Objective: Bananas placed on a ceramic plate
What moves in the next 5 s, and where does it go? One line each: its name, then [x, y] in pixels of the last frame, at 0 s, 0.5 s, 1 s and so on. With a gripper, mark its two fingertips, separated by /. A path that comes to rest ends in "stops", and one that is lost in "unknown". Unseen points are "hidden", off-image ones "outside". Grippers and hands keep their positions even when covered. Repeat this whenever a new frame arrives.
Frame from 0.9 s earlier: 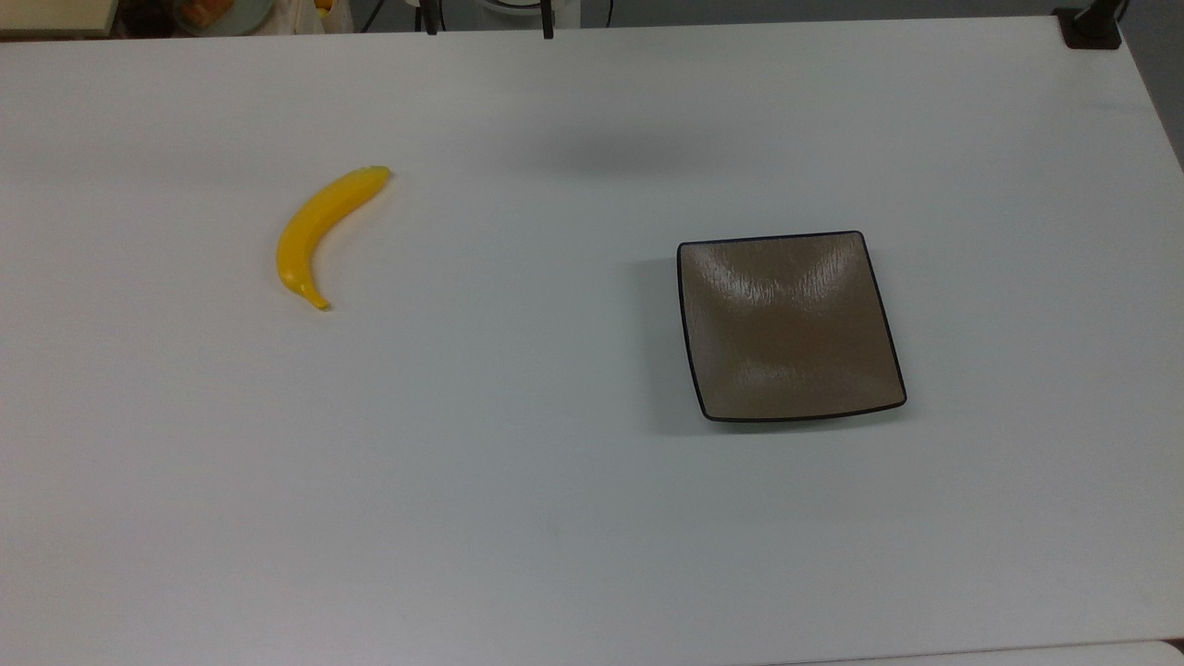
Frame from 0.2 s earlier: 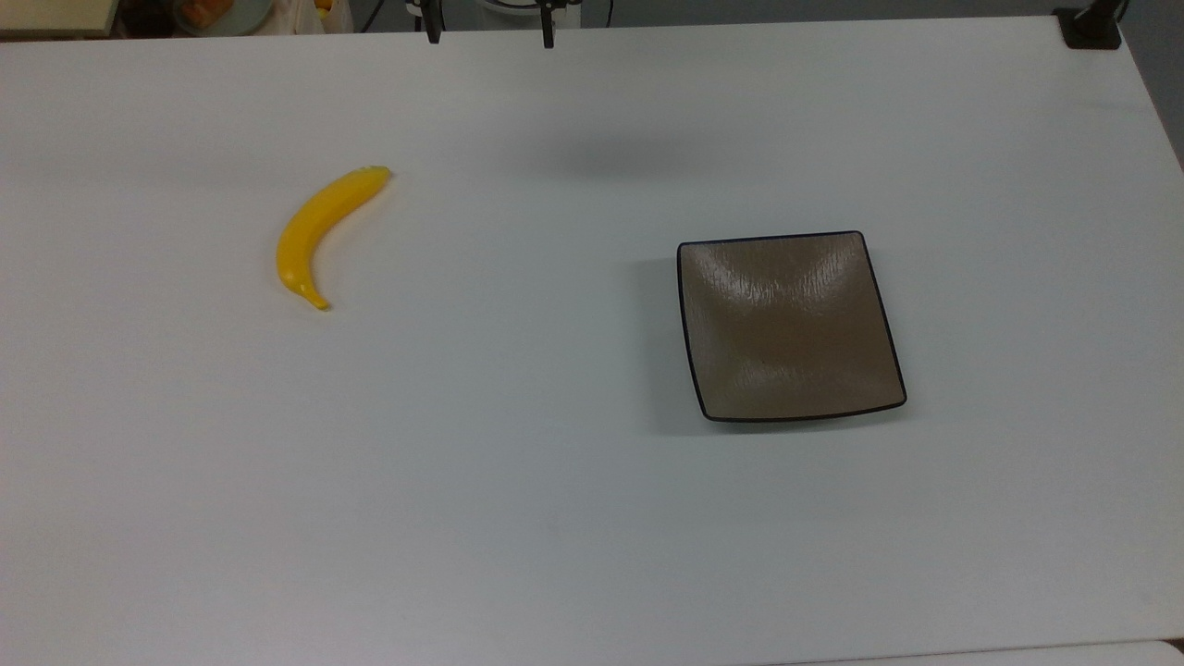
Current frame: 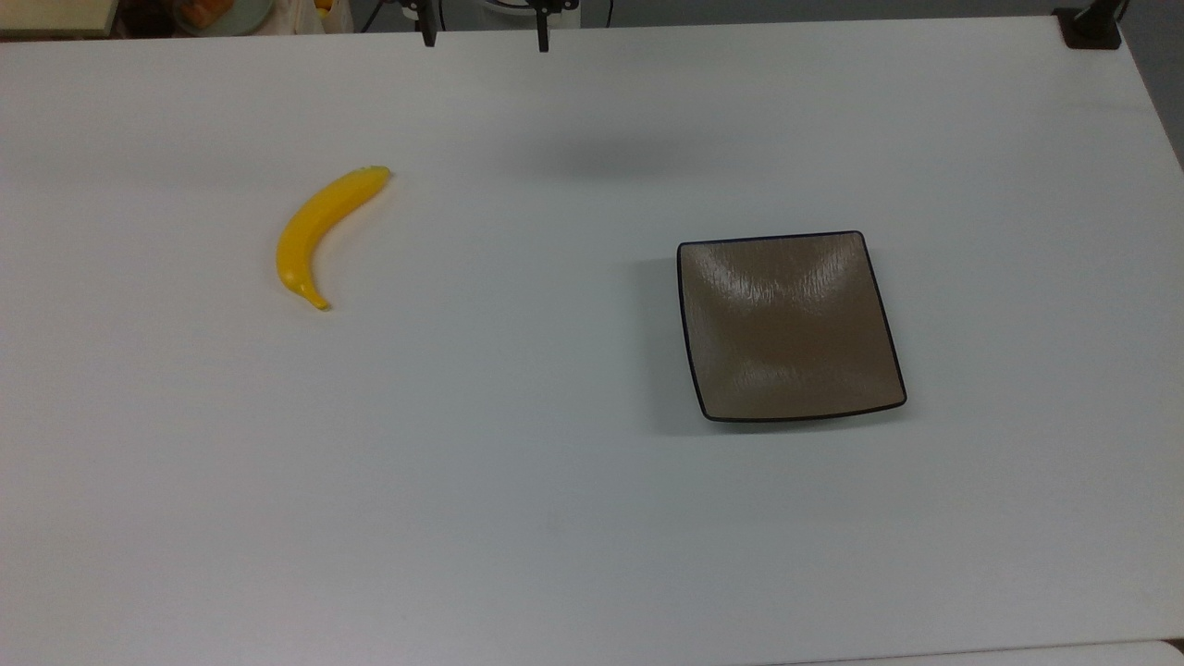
yellow banana: [320, 224] [320, 224] [320, 224] [320, 224] [320, 224] [320, 224] [318, 224] [317, 222] [343, 191] [453, 155] [624, 190]
gripper: [433, 39]/[536, 45] [355, 68]/[458, 71] [262, 134]/[353, 148] [280, 188]/[361, 203] [279, 226]/[354, 241] [274, 232]/[344, 247] [295, 242]/[330, 249] [297, 243]/[326, 249] [306, 214]/[338, 218] [413, 158]/[450, 160] [607, 188]/[644, 196]

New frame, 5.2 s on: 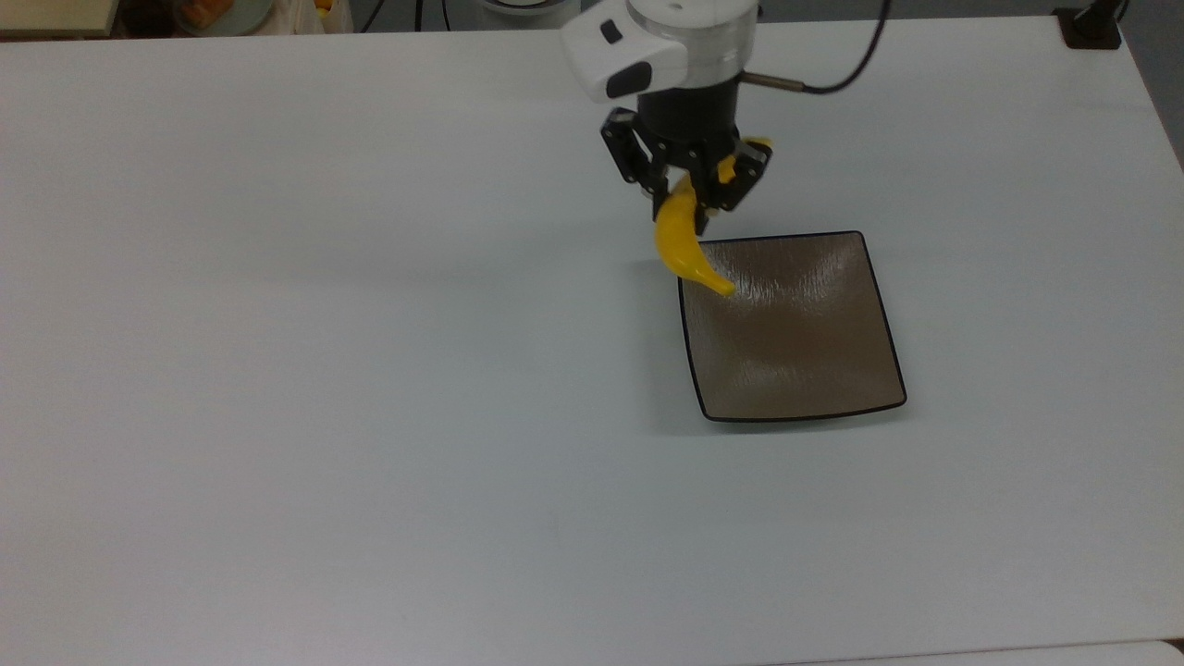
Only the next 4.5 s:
yellow banana: [696, 213] [760, 286] [781, 320] [786, 332] [780, 324] [772, 312] stops
gripper: [658, 220]/[694, 231] [737, 298]/[770, 310] [761, 348]/[793, 360] [768, 356]/[799, 367] [754, 350]/[813, 371] [741, 343]/[821, 371] [711, 261]/[800, 291] [554, 53]/[650, 85] [445, 7]/[550, 18] [451, 57]/[550, 60]

